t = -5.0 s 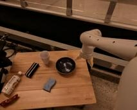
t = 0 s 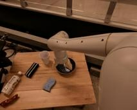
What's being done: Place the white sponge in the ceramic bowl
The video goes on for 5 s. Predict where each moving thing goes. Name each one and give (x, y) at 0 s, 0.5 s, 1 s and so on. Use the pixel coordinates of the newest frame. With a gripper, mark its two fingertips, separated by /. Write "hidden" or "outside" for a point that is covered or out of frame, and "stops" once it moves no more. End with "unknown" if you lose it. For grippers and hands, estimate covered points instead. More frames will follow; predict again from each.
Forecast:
robot's right gripper: (55, 68)/(71, 69) (53, 69)/(69, 69) (51, 70)/(68, 70) (50, 71)/(66, 70) (49, 72)/(65, 71) (47, 74)/(63, 72) (45, 77)/(61, 74) (44, 79)/(60, 77) (44, 80)/(60, 78) (44, 80)/(60, 79) (43, 81)/(58, 80)

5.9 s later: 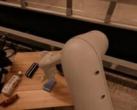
blue-grey sponge: (50, 85) (50, 83) (50, 82) (51, 81) (51, 79) (51, 78) (51, 76) (52, 75) (52, 73) (53, 71) (55, 68)
robot's right gripper: (43, 83)/(57, 82) (43, 83)/(58, 82) (44, 83)/(56, 83) (48, 84)/(52, 84) (49, 82)/(51, 82) (49, 80)/(50, 80) (49, 77)/(51, 77) (51, 74)/(52, 74) (55, 71)/(56, 71) (56, 70)/(58, 70) (62, 60)/(63, 61)

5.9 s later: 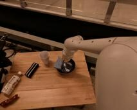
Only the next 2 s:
blue-grey sponge: (59, 63) (57, 64) (57, 64) (62, 65) (66, 66)
robot's right gripper: (63, 61)/(64, 61) (58, 61)/(65, 63) (58, 61)/(65, 62) (69, 56)/(70, 56) (71, 54)/(74, 55)

